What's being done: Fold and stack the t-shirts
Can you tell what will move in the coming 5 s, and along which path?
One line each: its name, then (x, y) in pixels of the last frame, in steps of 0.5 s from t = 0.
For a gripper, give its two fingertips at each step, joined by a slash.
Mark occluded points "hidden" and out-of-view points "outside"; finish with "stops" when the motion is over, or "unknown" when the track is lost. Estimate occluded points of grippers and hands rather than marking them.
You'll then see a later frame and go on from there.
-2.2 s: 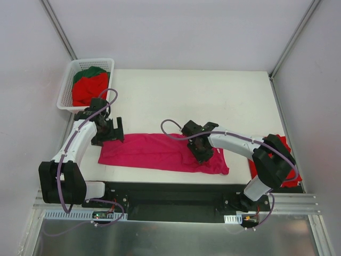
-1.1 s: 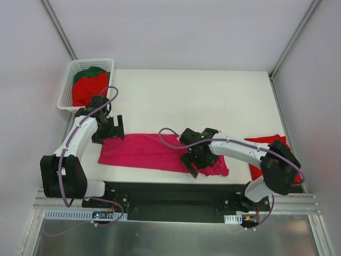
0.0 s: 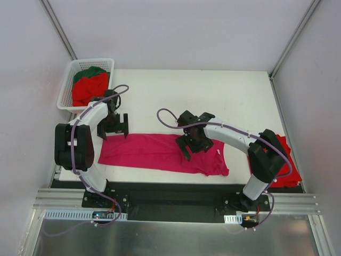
robot's left gripper: (106, 139)/(125, 138) (108, 139)/(120, 138) (102, 139)/(112, 139) (100, 142)/(108, 141) (106, 147)/(110, 146) (108, 146)/(108, 145) (104, 135)/(105, 135) (95, 138)/(113, 136) (118, 130)/(136, 130) (123, 145)/(141, 145) (107, 140)/(127, 137)
robot's right gripper: (189, 160)/(204, 152) (197, 170)/(212, 162) (197, 172)/(212, 164) (197, 173)/(212, 165) (197, 174)/(212, 165) (197, 175)/(212, 166) (199, 177)/(214, 169) (199, 177)/(214, 169) (198, 157)/(215, 150) (194, 157)/(210, 152) (168, 144)/(184, 137)

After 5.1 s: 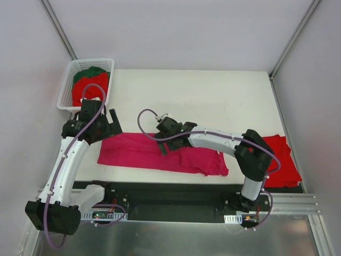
pink t-shirt: (163, 153) (163, 152) (164, 152) (168, 151) (175, 148) (177, 147) (177, 147) (177, 144) (176, 137) (174, 131) (176, 123)
robot's left gripper: (100, 138)/(120, 132) (101, 144)/(120, 135) (101, 145)/(120, 136) (101, 146)/(120, 137) (102, 145)/(121, 137) (102, 145)/(122, 137) (103, 145)/(122, 137) (104, 145)/(123, 138) (104, 145)/(124, 138) (105, 143)/(124, 136) (102, 146)/(122, 139)
robot's right gripper: (165, 151)/(180, 143) (161, 160)/(176, 151) (161, 161)/(174, 151) (176, 154)/(188, 143) (182, 144)/(198, 136) (199, 158)/(217, 154) (206, 156)/(224, 159) (201, 151)/(219, 152) (213, 133)/(230, 131) (211, 118)/(227, 114) (205, 105)/(221, 104)

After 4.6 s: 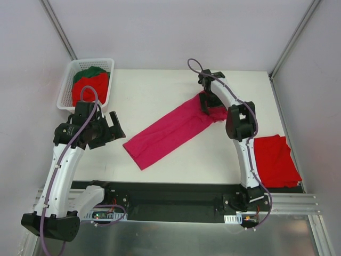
pink t-shirt: (174, 130) (176, 122) (176, 122) (176, 122) (176, 122) (176, 122) (177, 123) (188, 131) (193, 138) stops
robot's left gripper: (105, 143)/(124, 135) (102, 146)/(122, 138) (102, 145)/(122, 137) (103, 145)/(122, 137) (102, 148)/(122, 140) (100, 153)/(120, 145) (88, 154)/(109, 144) (90, 148)/(111, 138) (96, 145)/(116, 135) stops
robot's right gripper: (210, 114)/(226, 111) (204, 103)/(220, 102) (185, 80)/(202, 77) (153, 135)/(167, 129) (148, 137)/(157, 125) (159, 148)/(163, 133) (157, 152)/(162, 137) (175, 169)/(182, 154) (181, 170)/(190, 157) (181, 138)/(197, 132) (186, 139)/(202, 135)

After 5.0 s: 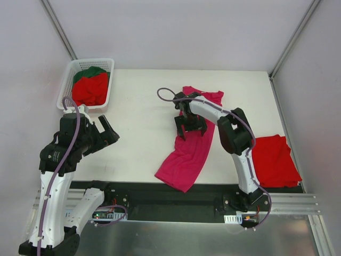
pink t-shirt: (193, 138) (188, 132) (185, 127) (185, 125) (185, 125) (191, 131) (197, 139) (198, 140) (198, 140) (197, 140) (191, 135)
robot's right gripper: (186, 139)/(202, 135) (179, 128)/(195, 126) (173, 118)/(188, 118) (174, 125)/(191, 121) (173, 161)/(186, 151) (175, 165)/(189, 155) (191, 184)/(205, 173) (181, 146)/(197, 137) (187, 125)/(204, 122) (185, 131)/(201, 129) (173, 121)/(188, 121)

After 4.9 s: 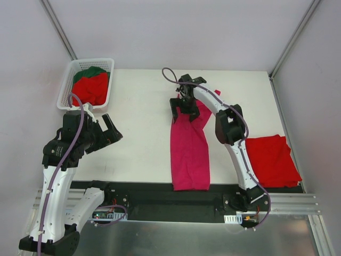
pink t-shirt: (191, 135) (190, 133) (188, 132) (186, 130) (184, 127) stops
robot's right gripper: (175, 123)/(190, 122) (176, 112)/(191, 112) (185, 102)/(200, 103) (178, 102)/(192, 105) (172, 90)/(183, 94) (173, 92)/(189, 89) (177, 143)/(192, 135) (173, 129)/(189, 124) (174, 117)/(190, 116) (172, 120)/(188, 118) (172, 119)/(187, 119)

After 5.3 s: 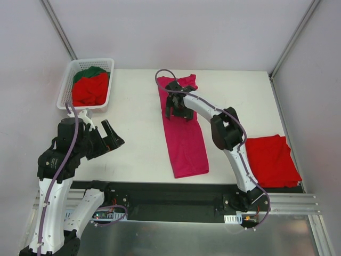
pink t-shirt: (183, 126) (183, 129) (183, 131) (183, 131) (183, 131) (181, 133) stops
robot's left gripper: (105, 148)/(123, 141) (105, 149)/(123, 141) (105, 149)/(123, 141) (107, 150)/(125, 142) (107, 150)/(125, 142) (107, 150)/(125, 142) (107, 149)/(126, 141) (127, 144)/(142, 135) (139, 160)/(148, 152) (146, 177)/(156, 169) (152, 182)/(162, 175)
robot's right gripper: (171, 119)/(187, 121) (172, 124)/(188, 123) (188, 133)/(205, 126) (178, 156)/(193, 150) (175, 162)/(191, 156) (167, 166)/(183, 159) (171, 152)/(188, 146) (204, 146)/(218, 149) (199, 165)/(209, 168) (198, 175)/(207, 180) (192, 173)/(200, 178)

